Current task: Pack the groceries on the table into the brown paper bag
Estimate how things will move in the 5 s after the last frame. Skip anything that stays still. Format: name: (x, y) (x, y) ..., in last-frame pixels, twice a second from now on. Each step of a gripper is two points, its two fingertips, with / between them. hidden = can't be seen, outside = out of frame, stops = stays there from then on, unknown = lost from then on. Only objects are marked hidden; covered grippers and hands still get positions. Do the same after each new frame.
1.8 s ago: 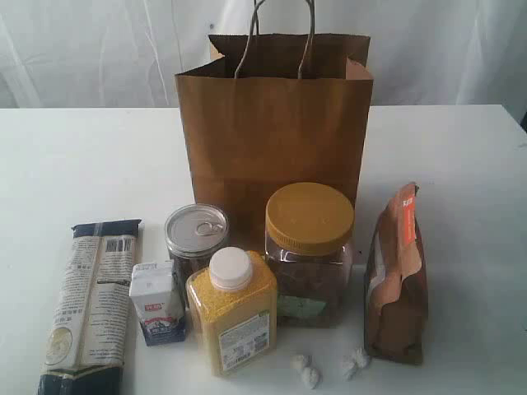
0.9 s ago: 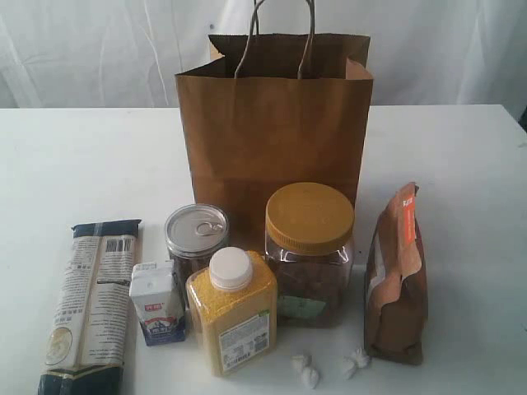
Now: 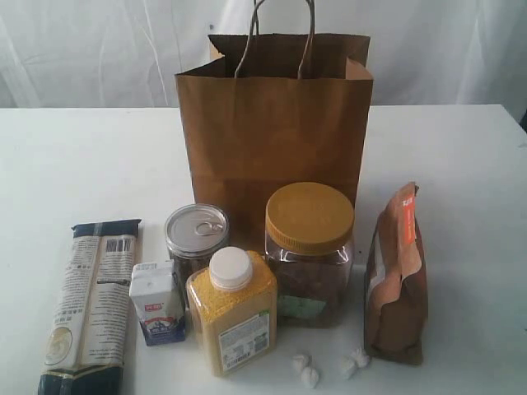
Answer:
robot's right gripper: outside outside (517, 228)/(517, 228) (436, 302)/(436, 302) outside outside/(245, 361) outside/(248, 298) (198, 292)/(209, 210) (193, 317)/(234, 214) (241, 328)/(204, 234) (240, 341)/(220, 255)

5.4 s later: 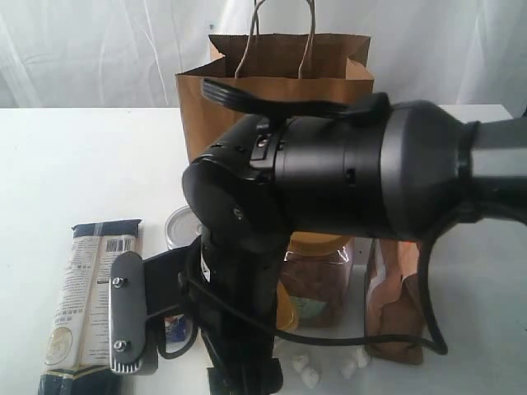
yellow grain bottle with white cap: (246, 311) (243, 309) (227, 286) (243, 153) (317, 46) (414, 0) (369, 0) (327, 4) (290, 14) (291, 26) (291, 38)
robot's right gripper: (231, 393)/(218, 307) (242, 351)/(232, 296) (233, 337)/(234, 279) (123, 272)/(172, 187) outside outside outside outside outside (258, 44)/(294, 24) (260, 46)/(296, 25)

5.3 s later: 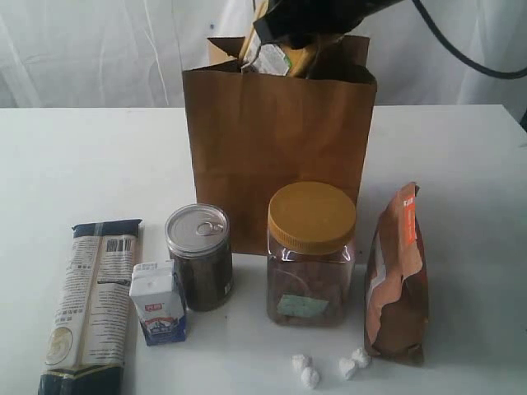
yellow grain bottle with white cap: (291, 44) (297, 57) (296, 67) hidden hidden hidden hidden hidden hidden hidden hidden
robot's right gripper: (258, 31)/(296, 11) (257, 51)/(295, 32) (257, 62)/(299, 39) (259, 71)/(302, 46) outside (372, 6)/outside outside outside outside outside outside

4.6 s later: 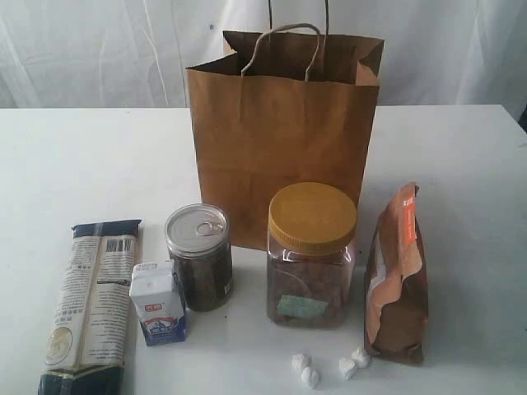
robot's left gripper: outside outside outside outside outside outside outside outside (90, 212)/(93, 214) (193, 215)/(202, 249) (194, 196)/(221, 266)

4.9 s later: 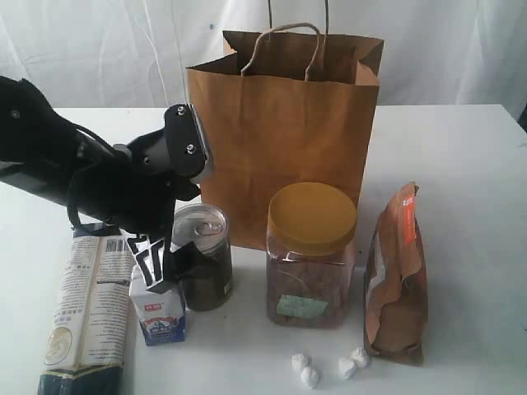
dark can with silver pull-tab lid: (199, 258) (199, 258) (199, 258) (200, 255) (197, 240) (122, 72) (168, 21) (249, 9) (279, 42) (272, 56) (265, 64)
robot's left gripper: (194, 196)/(221, 266) (194, 199)/(221, 267) (194, 205)/(221, 272) (195, 207)/(222, 260) (190, 186)/(218, 241) (102, 31)/(156, 111) outside outside outside (253, 14)/(308, 48) (241, 25)/(296, 58)

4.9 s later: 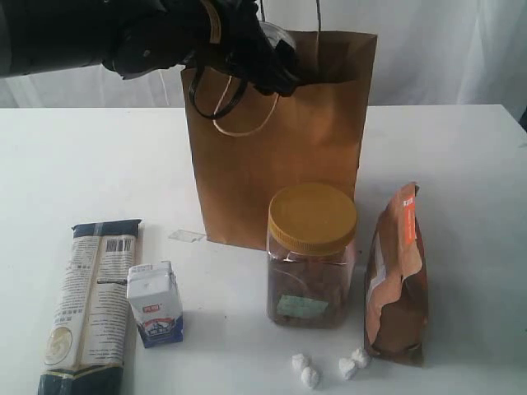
brown paper bag: (278, 141) (279, 141) (280, 141) (283, 141) (291, 146) (295, 149) stops
robot's left gripper: (242, 25)/(297, 57) (242, 28)/(298, 57) (238, 29)/(298, 59) (236, 31)/(300, 58) (216, 81)/(282, 98) outside outside/(142, 18) outside outside outside outside

